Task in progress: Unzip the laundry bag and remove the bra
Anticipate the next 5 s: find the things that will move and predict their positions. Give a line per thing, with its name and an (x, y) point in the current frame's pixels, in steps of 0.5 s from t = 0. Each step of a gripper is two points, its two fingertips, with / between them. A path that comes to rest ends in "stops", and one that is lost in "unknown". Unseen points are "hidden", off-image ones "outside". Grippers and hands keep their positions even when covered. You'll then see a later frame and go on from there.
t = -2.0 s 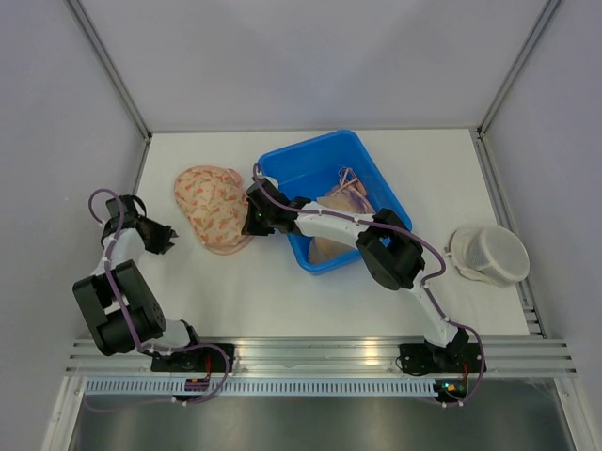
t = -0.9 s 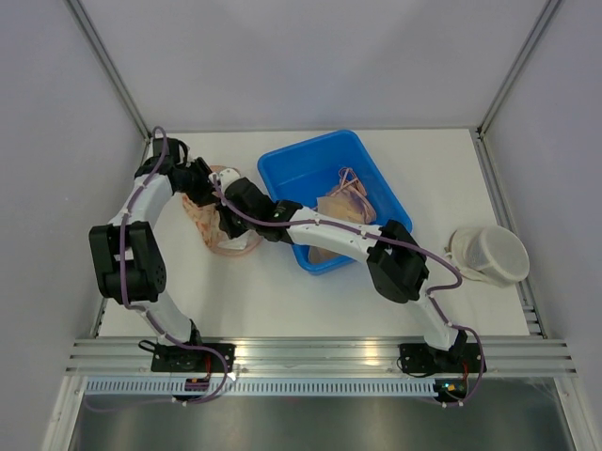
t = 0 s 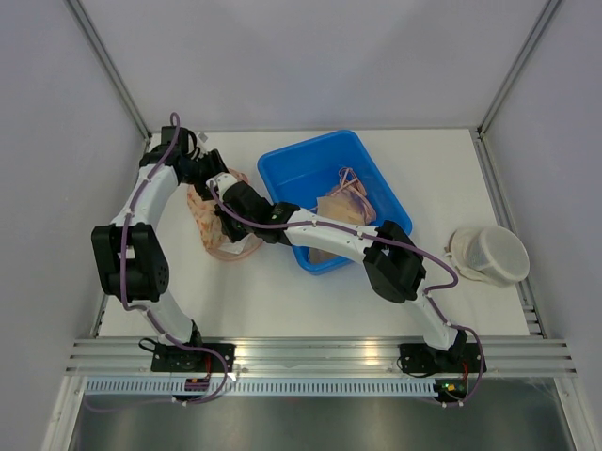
pink floral laundry bag: (222, 214) (222, 214) (221, 214) (221, 214) (221, 213) (219, 212) (211, 215) (193, 229) stops
white satin bra: (225, 218) (225, 218) (225, 218) (225, 218) (225, 218) (224, 218) (223, 217) (223, 218) (224, 220) (225, 221) (224, 188)
robot's left gripper: (228, 196)/(240, 188) (236, 201)/(236, 201) (230, 195)/(230, 195) (227, 194)/(227, 194) (222, 190)/(222, 190) (211, 188)/(211, 188) (152, 223)/(152, 223) (134, 231)/(152, 213) (187, 215)/(208, 202) (209, 235)/(230, 226) (223, 236)/(225, 235)
robot's right gripper: (224, 230)/(224, 230) (225, 231)/(225, 231) (223, 233)/(231, 229) (237, 220)/(246, 217) (243, 219)/(247, 218) (248, 232)/(251, 232) (250, 234)/(253, 234) (246, 241)/(252, 240) (248, 234)/(259, 230) (273, 248)/(291, 240) (275, 246)/(293, 237)

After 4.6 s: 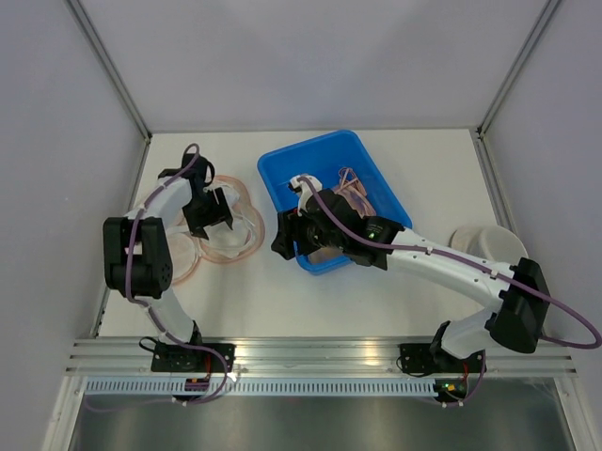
white satin bra: (225, 221) (224, 179) (224, 138) (258, 123) (296, 113) (330, 101) (329, 92) (333, 114) (316, 182) (318, 200) (318, 199)
robot's left gripper: (210, 238)/(231, 228) (223, 234)/(223, 234) (216, 141)/(216, 141) (247, 115)/(247, 115) (315, 115)/(315, 115) (330, 88)/(330, 88) (333, 43)/(333, 43) (331, 108)/(331, 108) (321, 174)/(324, 172) (306, 193)/(322, 190) (299, 230)/(314, 232)
robot's right gripper: (273, 246)/(292, 238) (275, 246)/(293, 237) (288, 232)/(308, 225) (311, 219)/(332, 214) (328, 217)/(349, 214) (353, 217)/(375, 214) (360, 218)/(383, 215) (361, 216)/(384, 214) (356, 210)/(382, 210) (413, 180)/(436, 189) (452, 221)/(468, 229)

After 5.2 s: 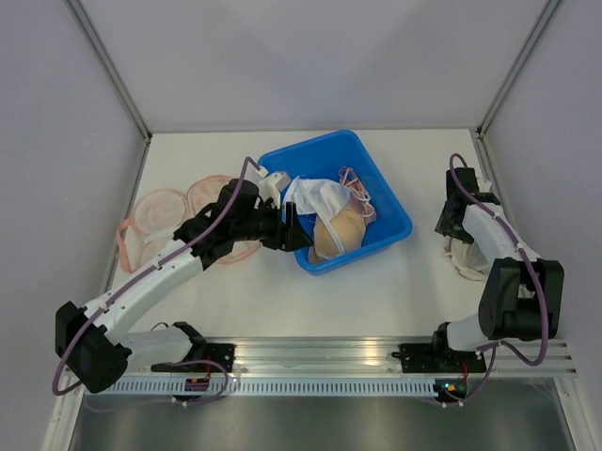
round white mesh laundry bag: (489, 255) (487, 254) (484, 252) (460, 222) (440, 208) (434, 220) (437, 229) (439, 233) stops
robot's left gripper: (298, 238)/(312, 242) (295, 242)/(309, 247) (295, 242)/(309, 247) (298, 231)/(311, 235) (312, 238)/(325, 243) (357, 258)/(374, 265) (385, 257)/(405, 263) (389, 260)/(409, 268) (365, 276)/(383, 287) (361, 278)/(378, 290) (356, 278)/(373, 290)
robot's right gripper: (447, 235)/(463, 241) (444, 239)/(457, 244) (448, 243)/(448, 243) (452, 192)/(452, 192) (441, 239)/(441, 239) (446, 239)/(446, 239) (447, 252)/(447, 252) (439, 256)/(444, 264) (435, 265)/(440, 273) (436, 263)/(442, 271) (434, 261)/(439, 268)

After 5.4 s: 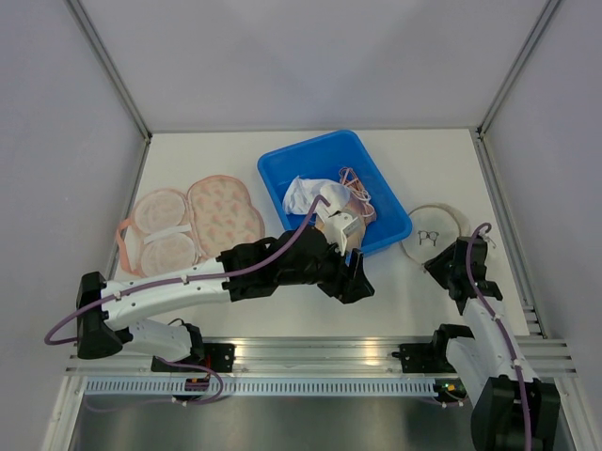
round white mesh laundry bag: (435, 234) (433, 235) (433, 235) (434, 234) (434, 234) (434, 233) (434, 232) (436, 235) (438, 238) (441, 240) (447, 241)
robot's left gripper: (357, 279)/(374, 291) (358, 280)/(375, 292) (358, 280)/(375, 292) (358, 281)/(375, 293) (353, 278)/(369, 290) (357, 273)/(375, 285) (371, 254)/(397, 259) (380, 264)/(405, 263) (395, 263)/(419, 259) (407, 260)/(428, 256) (432, 257)/(432, 257)
robot's right gripper: (426, 263)/(432, 269) (415, 266)/(423, 272) (410, 266)/(417, 271) (411, 266)/(419, 271) (413, 268)/(417, 270) (418, 267)/(418, 267) (414, 257)/(414, 257) (418, 257)/(418, 257) (424, 261)/(424, 261) (422, 263)/(422, 263) (426, 266)/(426, 266)

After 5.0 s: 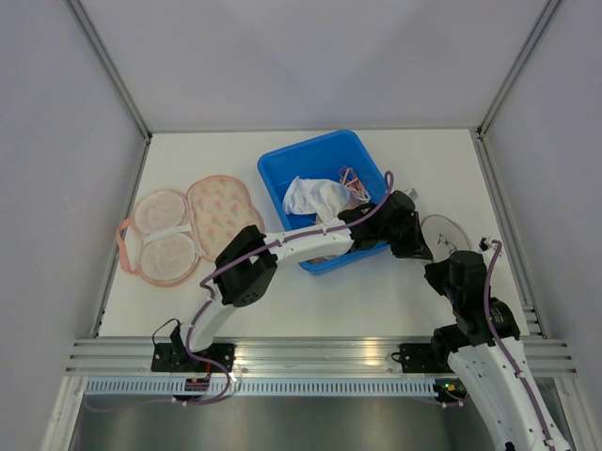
round white mesh laundry bag: (446, 241) (453, 246) (456, 248) (455, 244) (450, 239) (445, 239) (444, 244) (447, 246) (453, 237) (447, 235) (441, 238)
robot's left gripper: (432, 257)/(432, 257) (448, 248)/(448, 248) (445, 243)/(445, 243) (441, 226)/(441, 226) (432, 204)/(435, 203) (418, 219)/(433, 216) (417, 234)/(434, 231) (444, 251)/(444, 251) (450, 234)/(450, 234) (445, 227)/(445, 227) (429, 229)/(443, 223)
robot's right gripper: (426, 266)/(426, 266) (433, 260)/(433, 260) (431, 264)/(431, 264) (429, 269)/(429, 269) (430, 265)/(430, 265) (429, 252)/(429, 252) (429, 246)/(429, 246) (429, 255)/(429, 255) (439, 252)/(439, 252) (448, 252)/(448, 252) (439, 251)/(439, 251)

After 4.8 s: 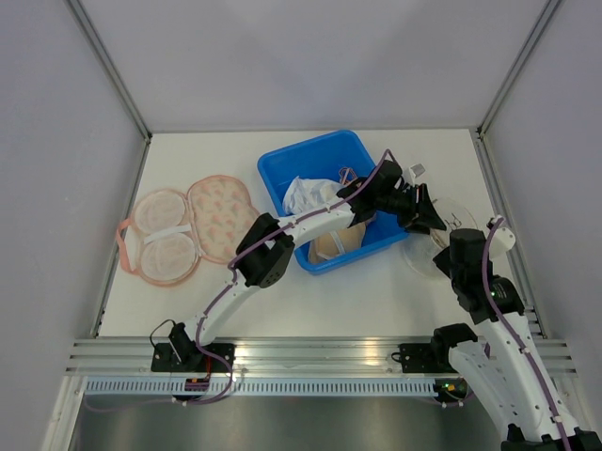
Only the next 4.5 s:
robot's left gripper: (437, 233)/(445, 228) (416, 216)/(435, 211) (405, 225)/(425, 220) (428, 236)/(433, 234) (445, 227)/(445, 227) (442, 228)/(453, 222) (427, 222)/(444, 218) (426, 230)/(443, 226) (444, 238)/(444, 238) (448, 236)/(448, 236)
robot's right gripper: (443, 252)/(443, 252) (432, 245)/(432, 245) (429, 239)/(429, 239) (429, 239)/(429, 239) (442, 247)/(442, 247) (434, 249)/(434, 249) (431, 242)/(431, 242) (431, 239)/(431, 239) (433, 243)/(433, 243) (439, 244)/(439, 244)

